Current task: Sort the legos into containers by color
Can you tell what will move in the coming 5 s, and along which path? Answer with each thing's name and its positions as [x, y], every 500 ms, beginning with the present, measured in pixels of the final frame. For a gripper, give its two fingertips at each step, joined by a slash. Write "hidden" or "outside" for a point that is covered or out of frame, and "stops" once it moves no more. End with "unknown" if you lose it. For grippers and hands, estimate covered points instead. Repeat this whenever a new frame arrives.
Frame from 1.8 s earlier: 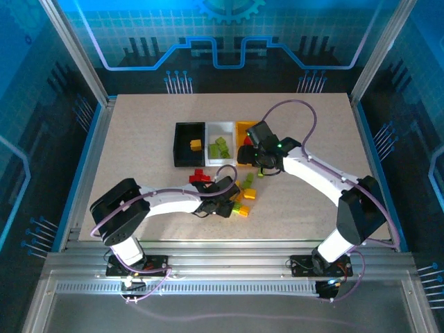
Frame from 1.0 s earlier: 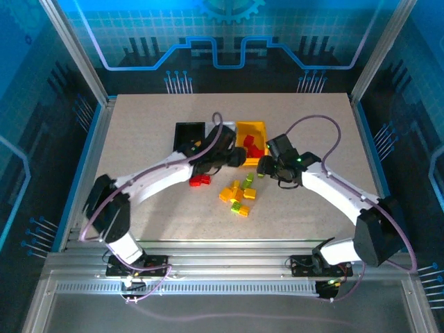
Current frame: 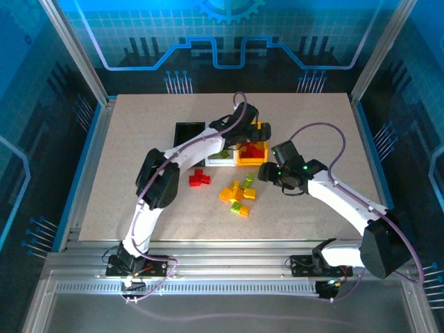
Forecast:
yellow lego brick: [250, 194] [252, 196] [255, 198] [257, 199] hidden hidden [192, 154] [192, 154] [192, 154] hidden hidden
robot's left gripper: [243, 132]/[265, 131] [212, 160]/[236, 160] [186, 182]/[210, 181] [179, 182]/[204, 180] [165, 190]/[189, 186] [161, 196]/[185, 192] [162, 196]/[187, 193] [199, 193]/[222, 196] [216, 188]/[234, 194] [219, 188]/[231, 193] [214, 193]/[222, 195]
robot's right gripper: [263, 174]/[279, 179] [249, 186]/[265, 189] [247, 192]/[262, 193] [253, 191]/[262, 192] [209, 156]/[218, 156] [183, 141]/[192, 141] [183, 140]/[198, 139] [227, 158]/[243, 158] [248, 164]/[264, 166] [252, 162]/[268, 166] [252, 163]/[268, 166]

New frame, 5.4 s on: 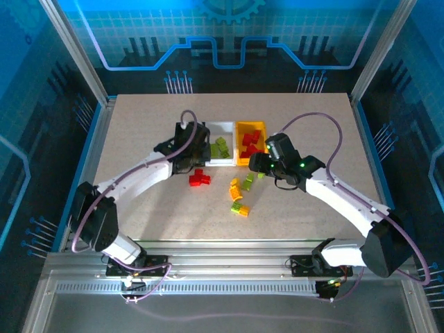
yellow lego brick: [244, 211] [244, 211] [244, 211] [243, 213] [240, 218] [239, 217] hidden [183, 150] stops
robot's left gripper: [197, 150]/[205, 150] [177, 133]/[186, 131] [178, 131]/[201, 125] [179, 172]/[203, 168] [174, 181]/[198, 177] [171, 181]/[195, 176] [160, 187]/[184, 181] [157, 191]/[181, 184] [164, 191]/[188, 186] [217, 180]/[236, 182] [228, 187]/[243, 189]
robot's right gripper: [254, 162]/[270, 166] [255, 166]/[270, 170] [251, 174]/[267, 178] [233, 202]/[249, 200] [232, 220]/[245, 216] [233, 217]/[241, 214] [196, 157]/[204, 156] [178, 143]/[191, 142] [192, 144]/[207, 143] [246, 171]/[262, 174] [263, 171]/[279, 175]

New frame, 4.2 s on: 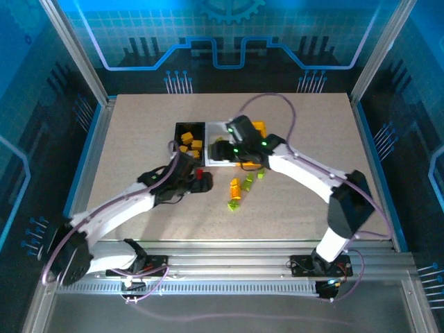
yellow lego brick: [235, 193] hidden hidden hidden hidden hidden hidden [187, 137] stops
robot's left gripper: [185, 183]/[208, 181] [226, 181]/[243, 183] [229, 192]/[242, 194] [227, 191]/[235, 192] [192, 150]/[199, 148] [177, 142]/[194, 135] [182, 139]/[205, 132] [166, 182]/[188, 173] [165, 185]/[187, 175] [166, 187]/[188, 177] [174, 188]/[195, 182]
robot's right gripper: [214, 153]/[230, 153] [256, 170]/[272, 173] [264, 170]/[280, 174] [266, 169]/[282, 174] [264, 170]/[280, 175] [262, 173]/[278, 178] [224, 194]/[239, 191] [227, 209]/[239, 204] [227, 192]/[235, 189] [218, 144]/[225, 143] [212, 140]/[227, 139]

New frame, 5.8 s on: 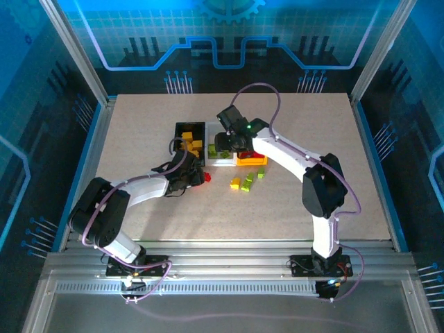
robot's left gripper: [187, 179]/[199, 177] [179, 189]/[192, 186] [181, 190]/[191, 189] [220, 153]/[229, 153] [247, 134]/[258, 135] [236, 137]/[259, 137] [200, 173]/[223, 172] [184, 189]/[207, 186] [182, 190]/[205, 186] stops
robot's right gripper: [221, 146]/[236, 145] [224, 147]/[239, 147] [228, 149]/[243, 149] [257, 159]/[273, 162] [267, 169]/[282, 173] [265, 170]/[281, 173] [258, 173]/[272, 176] [255, 170]/[267, 172] [263, 173]/[269, 175] [256, 161]/[262, 162] [220, 142]/[226, 142]

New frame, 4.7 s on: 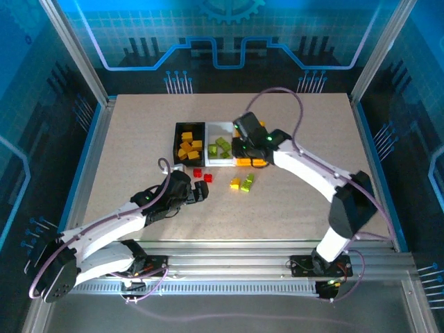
red lego brick: [208, 178] [208, 178] [208, 178] hidden hidden hidden hidden hidden [258, 144] hidden hidden
robot's left gripper: [180, 191]/[203, 187] [179, 193]/[202, 189] [178, 193]/[201, 189] [195, 180]/[213, 179] [201, 178]/[214, 180] [209, 177]/[217, 178] [245, 139]/[253, 140] [247, 136]/[260, 137] [234, 135]/[258, 137] [196, 168]/[220, 168] [183, 181]/[207, 179]
robot's right gripper: [237, 148]/[243, 148] [215, 141]/[222, 141] [215, 140]/[229, 140] [237, 157]/[252, 158] [250, 158]/[265, 161] [254, 156]/[269, 160] [264, 161]/[279, 165] [269, 163]/[284, 168] [266, 164]/[282, 170] [246, 171]/[261, 175] [248, 174]/[258, 177]

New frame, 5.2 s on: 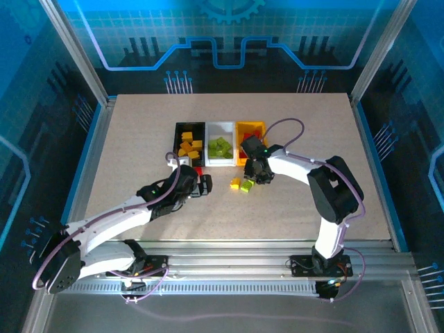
green lego brick: [250, 180] hidden hidden hidden [214, 144] [214, 144] [214, 144] [214, 144] hidden hidden [214, 144]
green lego brick: [246, 187] [246, 187] [246, 187] [246, 187] [246, 187] [241, 193] [236, 200] hidden hidden hidden [227, 151]
robot's left gripper: [182, 181]/[206, 179] [176, 186]/[200, 183] [172, 190]/[196, 186] [170, 190]/[194, 187] [169, 190]/[193, 186] [169, 190]/[193, 186] [168, 190]/[193, 186] [168, 190]/[192, 186] [168, 190]/[192, 186] [172, 191]/[196, 188] [197, 181]/[219, 182]
robot's right gripper: [250, 176]/[257, 178] [237, 156]/[243, 157] [214, 141]/[222, 141] [220, 146]/[234, 145] [236, 179]/[251, 179] [230, 185]/[245, 184] [230, 201]/[244, 198] [231, 201]/[239, 199] [219, 154]/[227, 154] [212, 145]/[224, 144] [228, 142]/[243, 144]

